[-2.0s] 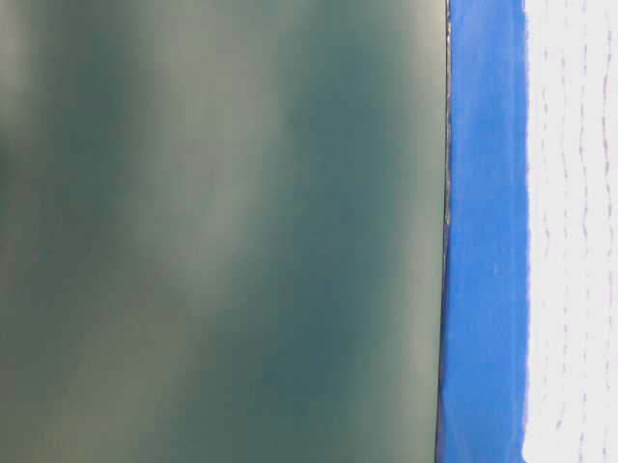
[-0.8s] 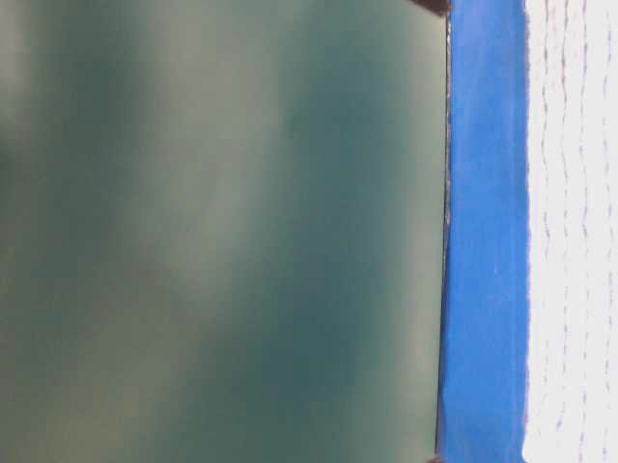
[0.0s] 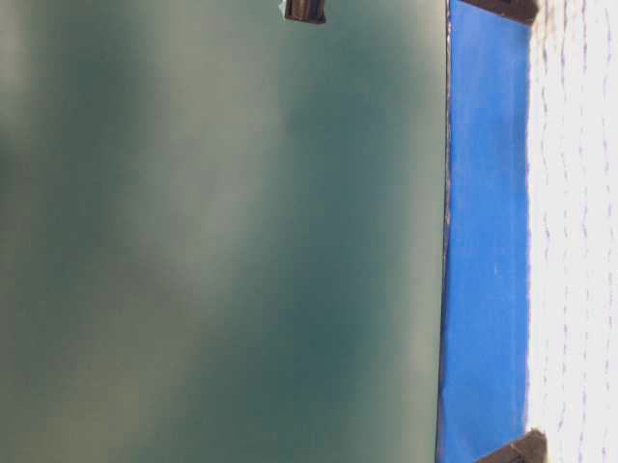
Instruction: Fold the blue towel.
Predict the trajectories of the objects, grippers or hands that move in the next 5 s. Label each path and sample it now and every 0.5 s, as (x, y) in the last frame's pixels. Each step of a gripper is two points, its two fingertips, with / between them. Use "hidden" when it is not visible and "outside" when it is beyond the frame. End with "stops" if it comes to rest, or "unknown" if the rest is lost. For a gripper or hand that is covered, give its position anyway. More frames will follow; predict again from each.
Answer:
blue-striped white towel: (574, 231) (572, 231) (579, 231) (589, 231) (605, 215) (615, 139) (616, 87) stops
left gripper: (545, 438)/(536, 431) (537, 448)/(530, 442) outside outside outside outside outside outside outside outside outside
right gripper: (535, 17)/(530, 22) (519, 21)/(514, 25) outside outside outside outside outside outside outside outside outside

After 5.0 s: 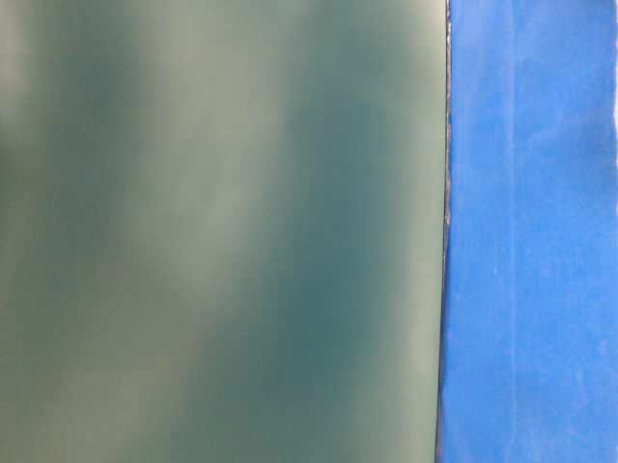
blue-striped white towel: (616, 87) (616, 206) (554, 231) (521, 231) (509, 224) (487, 129) (476, 53) (484, 52) (512, 110) (536, 159) (539, 164)
left gripper: outside outside outside outside (411, 382)/(400, 376) (418, 182)/(407, 176) (425, 35)/(413, 30) outside outside (616, 221)/(608, 217) (616, 231)/(599, 223)
right gripper: outside outside outside outside (367, 20)/(363, 25) (344, 83)/(339, 87) (357, 102)/(352, 107) (395, 91)/(391, 96) (389, 153)/(384, 157) (383, 204)/(379, 207) (376, 199)/(372, 203)

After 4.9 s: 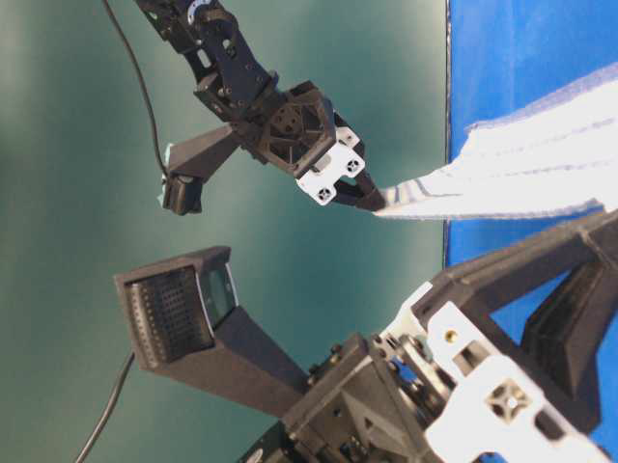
blue-striped white towel: (536, 159) (552, 191) (551, 191) (550, 191) (550, 191) (550, 191) (550, 191) (550, 191) (545, 192) stops
left gripper: (616, 215)/(606, 210) (614, 313)/(558, 290) (385, 368)/(364, 355) (287, 399)/(278, 393) (323, 360)/(314, 356) (407, 282)/(401, 278) (467, 254)/(460, 249) (485, 251)/(479, 247) (466, 255)/(461, 252) (453, 258)/(448, 254) (476, 266)/(469, 262)
right gripper: (383, 204)/(379, 207) (341, 179)/(336, 180) (256, 78)/(250, 80) (248, 24)/(242, 27) (310, 35)/(304, 39) (405, 101)/(400, 105) (471, 139)/(465, 143) (486, 143)/(481, 147) (466, 143)/(462, 147) (450, 133)/(445, 138) (468, 114)/(463, 118)

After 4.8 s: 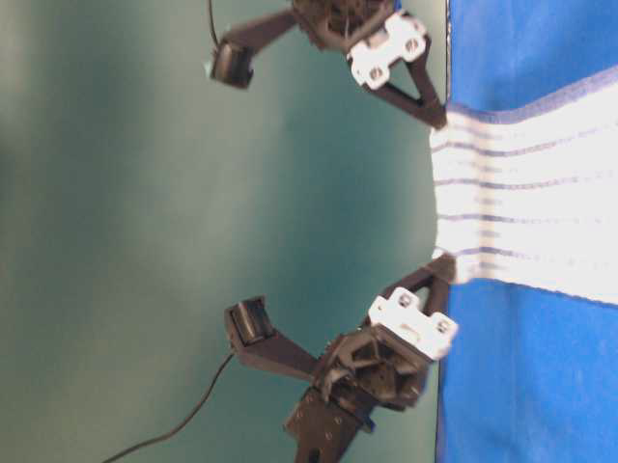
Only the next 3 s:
blue-striped white towel: (534, 191) (553, 190) (571, 189) (582, 187) stops
left gripper: (452, 259)/(446, 256) (515, 278)/(508, 273) (579, 296)/(570, 291) (616, 307)/(608, 301) (596, 322)/(585, 311) (486, 395)/(450, 358) outside
right gripper: (444, 123)/(439, 126) (508, 99)/(501, 103) (572, 75)/(564, 80) (613, 61)/(601, 66) (588, 55)/(572, 59) (433, 17)/(423, 35) outside

